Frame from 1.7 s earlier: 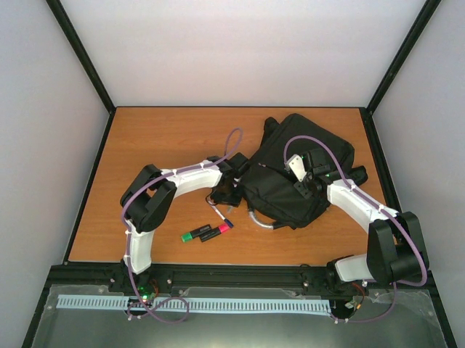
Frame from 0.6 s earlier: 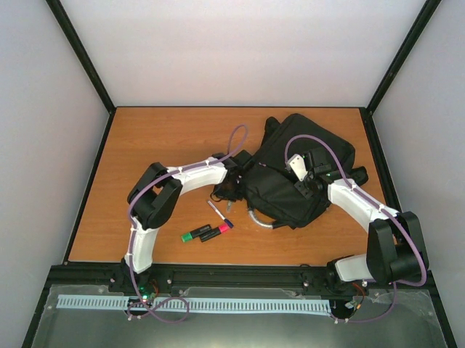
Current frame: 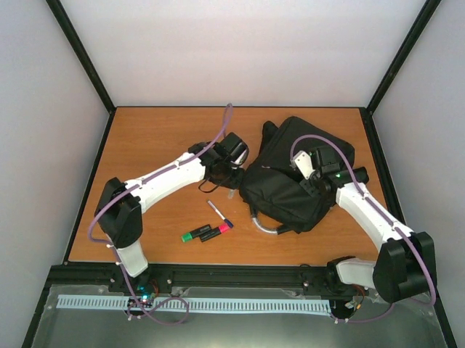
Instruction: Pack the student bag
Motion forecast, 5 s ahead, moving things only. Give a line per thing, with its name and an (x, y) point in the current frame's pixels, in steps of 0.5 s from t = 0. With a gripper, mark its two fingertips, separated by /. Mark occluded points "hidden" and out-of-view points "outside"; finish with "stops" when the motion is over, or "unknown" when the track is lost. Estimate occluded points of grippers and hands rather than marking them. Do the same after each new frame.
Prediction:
grey pen with clear cap: (235, 183) (255, 189) (275, 194) (285, 193) (289, 192) (290, 192) (292, 190) (296, 188) (298, 186) (299, 186) hidden
robot's left gripper: (235, 183)/(238, 184) (275, 191)/(277, 192) (277, 198)/(279, 199) (285, 188)/(289, 189) (266, 195)/(274, 198) (267, 199)/(273, 201) (275, 203)/(277, 204) (287, 192)/(287, 192) (291, 189)/(291, 189) (283, 193)/(283, 193) (297, 190)/(297, 190)

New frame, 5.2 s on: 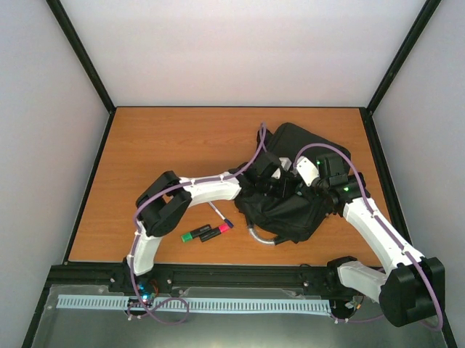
white pen with blue cap: (220, 214) (220, 214) (220, 214) (220, 214) (220, 214) (220, 214) (220, 214) (222, 213) (217, 207) (206, 203) (203, 202)
robot's left gripper: (291, 191)/(295, 192) (262, 198)/(284, 204) (231, 198)/(255, 207) (208, 201)/(235, 206) (211, 210)/(230, 208) (214, 214)/(229, 209) (218, 212)/(229, 209) (218, 214)/(227, 211) (217, 200)/(220, 199) (206, 193)/(214, 196) (192, 203)/(209, 208)

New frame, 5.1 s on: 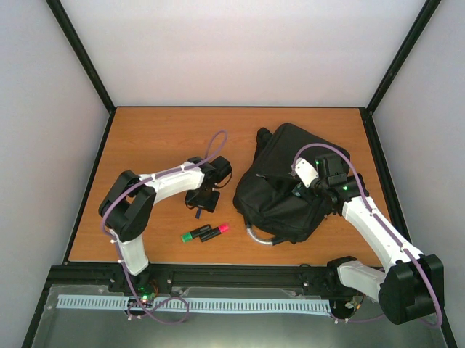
white pen with blue cap: (203, 202) (203, 202) (203, 201) (214, 193) (253, 191) (281, 197) (284, 201) (282, 206) (285, 208) (286, 200) (284, 200)
robot's left gripper: (195, 205)/(208, 209) (198, 202)/(207, 205) (204, 204)/(205, 204) (207, 191)/(209, 191) (262, 198)/(263, 199) (283, 198)/(284, 198) (284, 203)/(285, 204) (282, 209)/(284, 209) (286, 210)/(287, 211) (285, 200)/(289, 202) (266, 201)/(276, 206)

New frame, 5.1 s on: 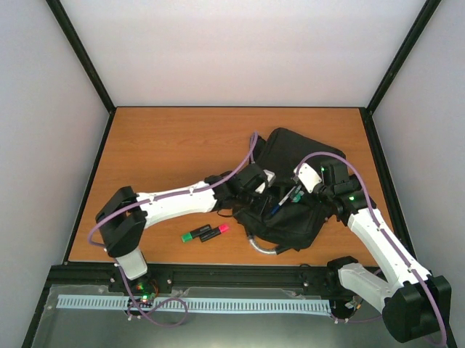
white pen with blue cap: (284, 200) (284, 200) (285, 200) (288, 197) (292, 193) (297, 189) stops
robot's left gripper: (262, 202)/(273, 207) (267, 212)/(269, 212) (268, 217)/(268, 217) (277, 210)/(277, 210) (285, 198)/(285, 198) (285, 200)/(286, 200) (252, 207)/(273, 220) (222, 210)/(245, 227) (202, 185)/(229, 201) (212, 220)/(224, 232) (208, 232)/(222, 245)

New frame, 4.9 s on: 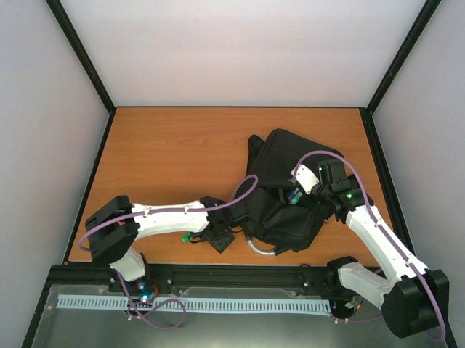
pink-capped black highlighter: hidden hidden hidden hidden hidden (237, 218) (262, 216) hidden hidden hidden (278, 201)
robot's left gripper: (208, 232)/(222, 244) (206, 231)/(221, 244) (211, 238)/(222, 247) (212, 240)/(220, 245) (206, 234)/(212, 238) (234, 225)/(240, 230) (259, 219)/(265, 224) (273, 206)/(278, 211) (272, 201)/(282, 209) (260, 214)/(261, 215) (269, 215)/(269, 215)

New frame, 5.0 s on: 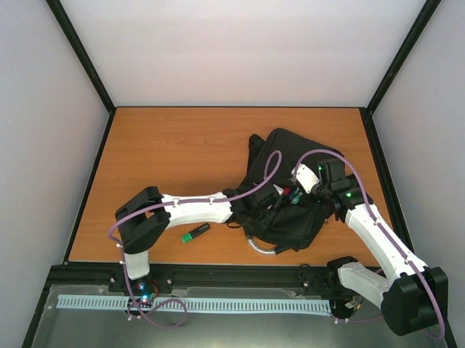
green-capped black highlighter: (196, 233) (196, 233) (196, 233) (196, 233) (196, 233) (196, 233) (198, 234) (204, 237) (205, 238) (206, 238) hidden
robot's left gripper: (269, 214)/(269, 214) (280, 195)/(280, 195) (287, 190)/(287, 190) (285, 189)/(285, 189) (249, 203)/(261, 209) (197, 209)/(222, 217) (185, 226)/(210, 233) (200, 238)/(215, 241) (195, 243)/(209, 246) (200, 243)/(207, 245) (233, 220)/(240, 222)

